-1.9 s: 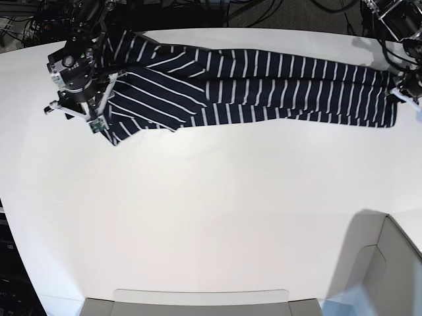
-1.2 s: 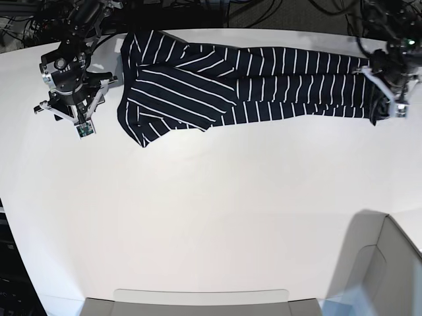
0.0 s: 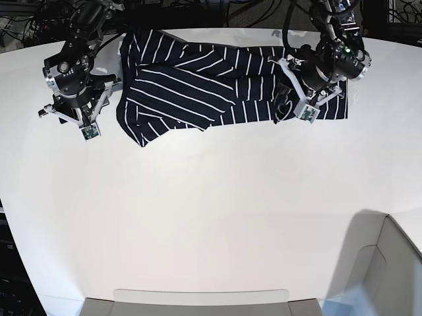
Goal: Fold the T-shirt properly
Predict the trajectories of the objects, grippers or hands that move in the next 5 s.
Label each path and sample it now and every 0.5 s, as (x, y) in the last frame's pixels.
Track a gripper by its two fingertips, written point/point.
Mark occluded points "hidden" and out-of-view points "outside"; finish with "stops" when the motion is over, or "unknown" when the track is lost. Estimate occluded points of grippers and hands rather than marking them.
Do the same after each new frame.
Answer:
navy white-striped T-shirt: (223, 86) (223, 86) (223, 86) (223, 86) (245, 82) (202, 106) (186, 129) (197, 143) (201, 133) (209, 126) (210, 125)
left gripper: (63, 122)/(106, 103) (68, 113)/(108, 101) (98, 93)/(119, 85) (138, 99)/(147, 87) (185, 103)/(189, 95) (131, 128)/(135, 121) (129, 154)/(134, 146) (178, 170)/(184, 163) (215, 150)/(222, 145) (240, 145)/(248, 138) (173, 197)/(185, 191)
right gripper: (278, 103)/(282, 111) (298, 98)/(308, 104) (311, 95)/(323, 101) (311, 95)/(323, 101) (311, 92)/(323, 97) (310, 90)/(323, 95) (314, 82)/(326, 86) (322, 69)/(329, 74) (322, 69)/(329, 74) (322, 69)/(329, 74) (298, 114)/(305, 120)

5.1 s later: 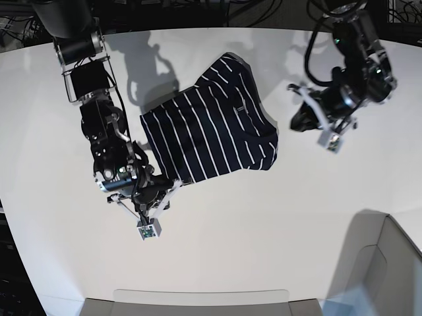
navy white-striped T-shirt: (210, 125) (210, 125) (219, 137) (261, 154) (261, 154) (304, 153) (347, 153) stops
left gripper: (156, 210)/(167, 205) (154, 213)/(165, 205) (167, 172)/(173, 161) (149, 158)/(157, 149) (104, 130)/(116, 124) (121, 119)/(131, 114) (137, 107)/(146, 104) (131, 61)/(138, 59) outside outside outside
right gripper: (291, 126)/(299, 131) (218, 89)/(224, 99) (231, 106)/(236, 113) (295, 144)/(301, 149) (243, 147)/(250, 152) (289, 147)/(296, 150) (336, 146)/(343, 149) (336, 105)/(341, 106) outside outside outside

